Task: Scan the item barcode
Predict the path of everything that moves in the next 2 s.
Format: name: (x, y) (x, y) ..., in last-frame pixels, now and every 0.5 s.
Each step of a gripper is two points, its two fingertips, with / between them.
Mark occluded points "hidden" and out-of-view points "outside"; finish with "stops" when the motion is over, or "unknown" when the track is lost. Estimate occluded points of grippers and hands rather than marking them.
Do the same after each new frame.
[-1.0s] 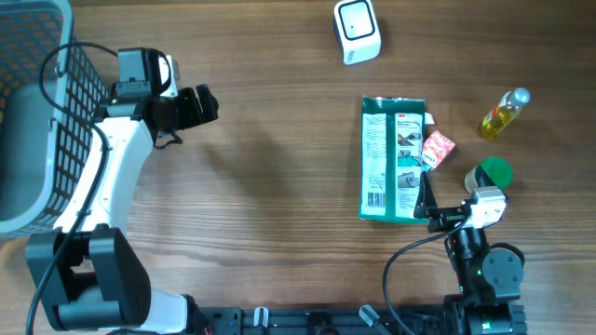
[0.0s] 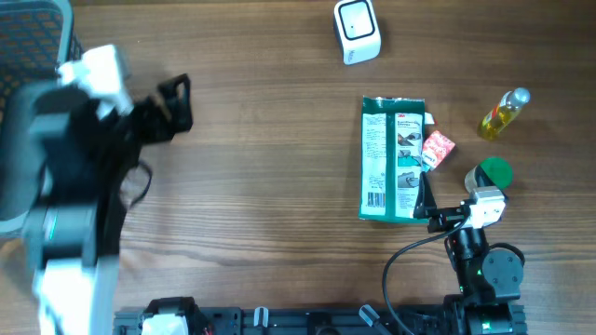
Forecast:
robot's left gripper: (132, 86)/(184, 75) (111, 163)/(170, 159) (100, 158)/(166, 168) (147, 175)/(193, 170) (147, 177)/(197, 174)

